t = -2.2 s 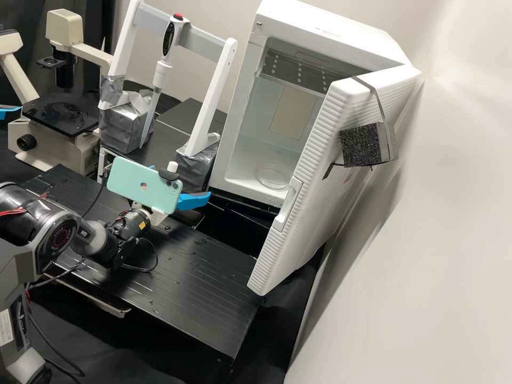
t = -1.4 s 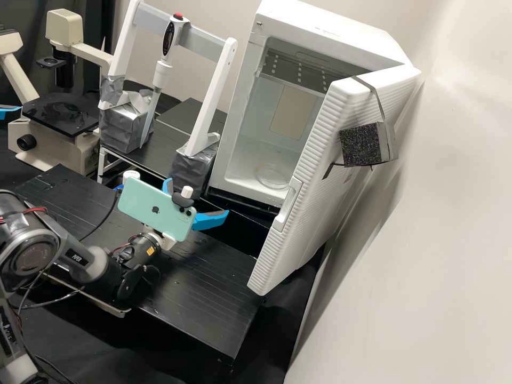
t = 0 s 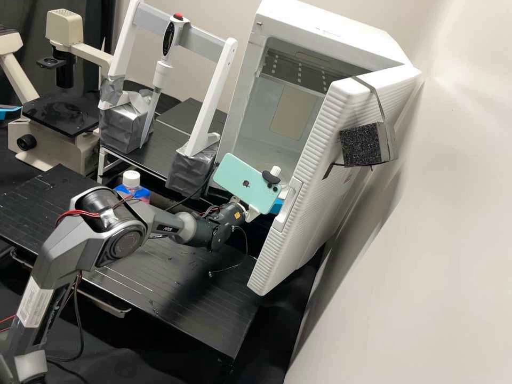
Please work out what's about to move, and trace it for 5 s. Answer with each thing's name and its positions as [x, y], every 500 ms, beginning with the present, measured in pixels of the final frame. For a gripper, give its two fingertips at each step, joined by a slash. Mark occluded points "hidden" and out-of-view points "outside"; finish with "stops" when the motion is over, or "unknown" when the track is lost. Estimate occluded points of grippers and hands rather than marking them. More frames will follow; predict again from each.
robot's right gripper: [300, 203]/[255, 169] [298, 203]/[255, 169] [302, 197]/[257, 166] [301, 183]/[255, 153] [298, 191]/[254, 160] [291, 184]/[255, 160] [287, 182]/[254, 162] [291, 185]/[258, 164] [291, 186]/[259, 164] [293, 184]/[260, 162] [307, 177]/[273, 154]

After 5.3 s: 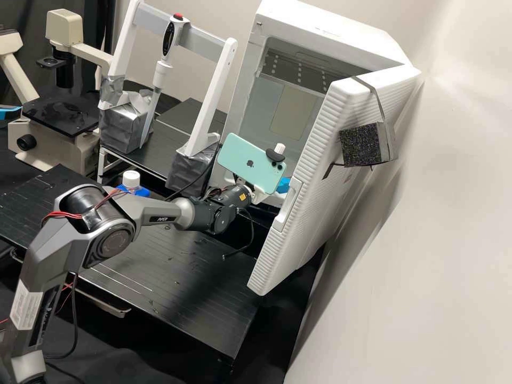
clear petri dish: [277, 170] [256, 185] [219, 192] [144, 158] [105, 131] [83, 110] hidden hidden hidden hidden hidden
robot's right gripper: [305, 180]/[271, 157] [291, 204]/[257, 176] [238, 202]/[198, 177] [170, 165]/[121, 149] [133, 134]/[81, 126] [114, 110]/[63, 108] [88, 91]/[37, 95] [77, 93]/[27, 93] [84, 100]/[38, 97] [82, 98]/[36, 94] [87, 101]/[43, 97]

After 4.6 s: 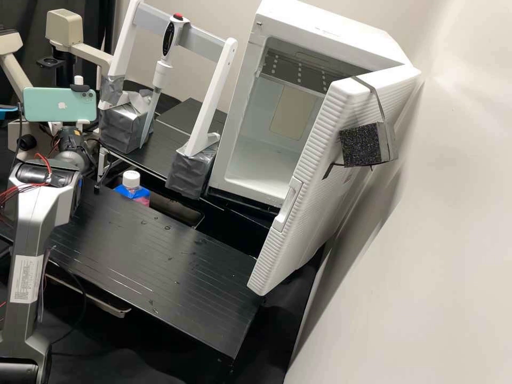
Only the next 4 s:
robot's right gripper: [81, 99]/[36, 95] [89, 102]/[46, 99] [90, 101]/[48, 97] [89, 101]/[47, 97] [97, 103]/[39, 98] [95, 106]/[35, 102] [89, 95]/[24, 92] [97, 103]/[28, 96] [120, 118]/[42, 112]

